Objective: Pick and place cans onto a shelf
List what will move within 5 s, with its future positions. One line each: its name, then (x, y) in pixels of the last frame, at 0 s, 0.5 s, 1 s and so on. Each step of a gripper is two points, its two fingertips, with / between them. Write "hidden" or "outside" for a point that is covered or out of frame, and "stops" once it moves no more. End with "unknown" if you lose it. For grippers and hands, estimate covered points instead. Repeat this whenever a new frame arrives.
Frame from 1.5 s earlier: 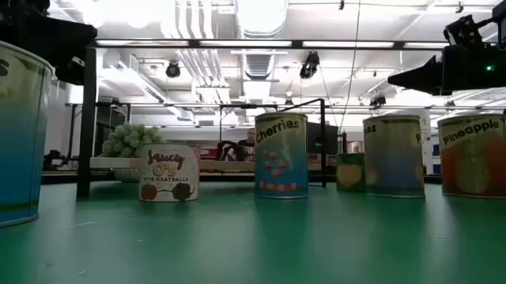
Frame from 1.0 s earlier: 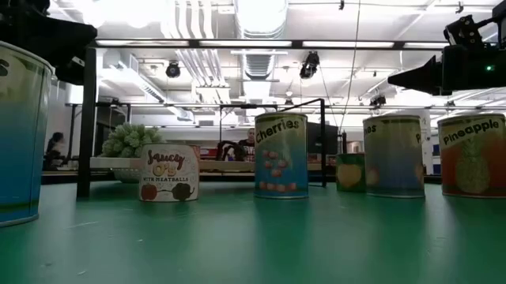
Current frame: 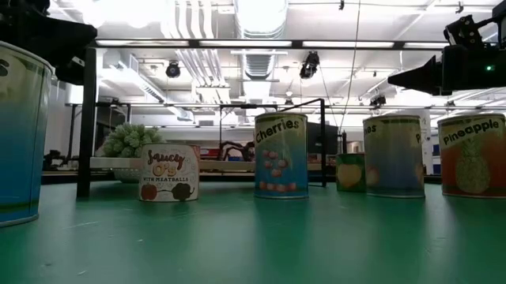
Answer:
robot's left gripper: (94, 34)/(94, 34) (94, 34)/(94, 34) (94, 34)/(94, 34) (94, 34)/(94, 34) outside outside outside outside outside outside outside
robot's right gripper: (387, 91)/(387, 91) (387, 91)/(387, 91) (387, 91)/(387, 91) (387, 91)/(387, 91) (386, 75)/(386, 75) (390, 44)/(390, 44) (388, 28)/(388, 28) (385, 31)/(385, 31) (386, 26)/(386, 26) stops

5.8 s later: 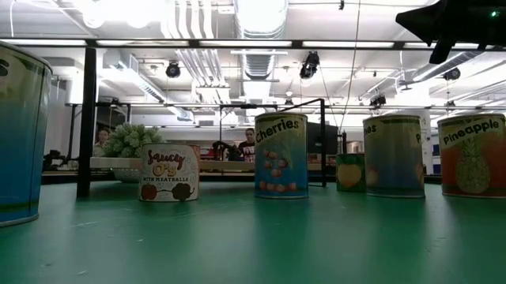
orange pineapple can: hidden hidden hidden hidden (206, 40) (149, 121) (158, 117) (156, 120) (153, 123) stops
robot's left gripper: outside outside outside outside (183, 31)/(204, 20) (138, 101)/(155, 103) (148, 99)/(161, 96) (143, 98)/(157, 98) (142, 98)/(157, 98) (161, 71)/(172, 67) (143, 97)/(144, 97)

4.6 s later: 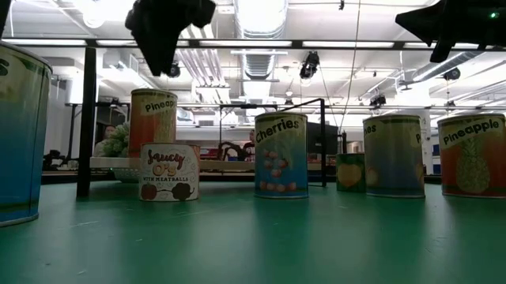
orange pineapple can: (153, 124) (153, 124) (144, 122) stops
blue cherries can: (16, 134) (16, 134) (16, 134) (16, 134) (16, 134) (16, 134) (16, 134) (16, 134) (17, 134) (30, 127) (94, 93)
robot's left gripper: (156, 77)/(163, 76) (142, 96)/(142, 97) (130, 94)/(130, 94) (141, 72)/(141, 72) outside outside outside outside/(32, 7) outside/(23, 52) outside/(19, 70) outside/(25, 48)
robot's right gripper: (385, 28)/(385, 28) (385, 28)/(385, 28) (385, 28)/(385, 28) (385, 28)/(385, 28) (391, 7)/(391, 7) (392, 3)/(392, 3) stops

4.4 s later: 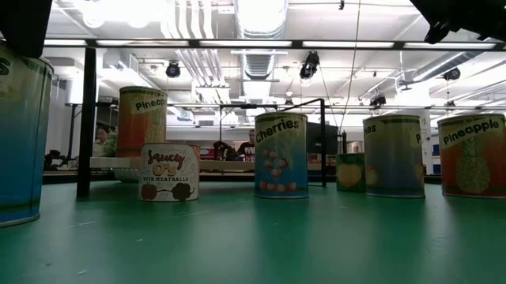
blue cherries can: (17, 134) (81, 100) (144, 65) (208, 31) (198, 69) hidden hidden (129, 127) stops
robot's left gripper: outside/(21, 66) outside/(10, 63) outside (191, 14)/outside (187, 53)/(211, 49) (136, 82)/(162, 83) (123, 105)/(151, 104) (120, 111)/(150, 110) (121, 111)/(150, 110) (120, 111)/(153, 109) (128, 94)/(160, 85)

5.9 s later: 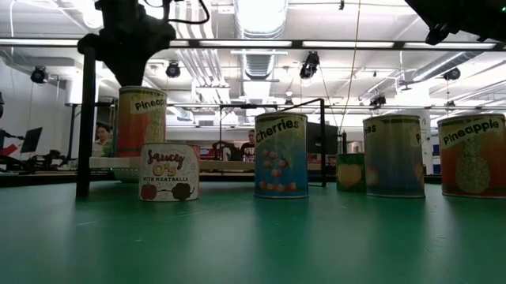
blue cherries can: (281, 155) (281, 155) (281, 155) (281, 155) (281, 155) (281, 155) (281, 155) (279, 155) (271, 137) (252, 106) (225, 99)
robot's left gripper: (132, 96)/(135, 96) (197, 35)/(198, 35) outside outside outside outside outside outside outside outside outside
robot's right gripper: (391, 5)/(391, 5) (391, 5)/(391, 5) (356, 1)/(356, 1) (329, 65)/(329, 65) (333, 95)/(333, 95) (301, 104)/(299, 106) (312, 126)/(302, 127) (285, 134)/(279, 136) (288, 125)/(281, 126) (262, 88)/(257, 89) (241, 84)/(238, 89)

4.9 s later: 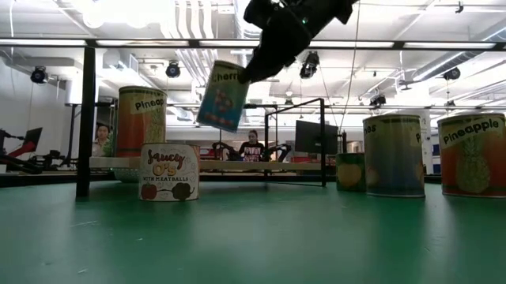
blue cherries can: (224, 96) (230, 110) (237, 123) (241, 131) (240, 131) (241, 131) (237, 131) (231, 132) (225, 132) stops
robot's right gripper: (240, 81)/(237, 85) (243, 96)/(240, 99) (239, 96)/(240, 97) (247, 83)/(247, 84) (267, 110)/(266, 110) (266, 119)/(265, 119) (254, 113)/(254, 112) (247, 107)/(247, 107) (246, 119)/(246, 119) (248, 103)/(248, 103) (233, 97)/(234, 97)

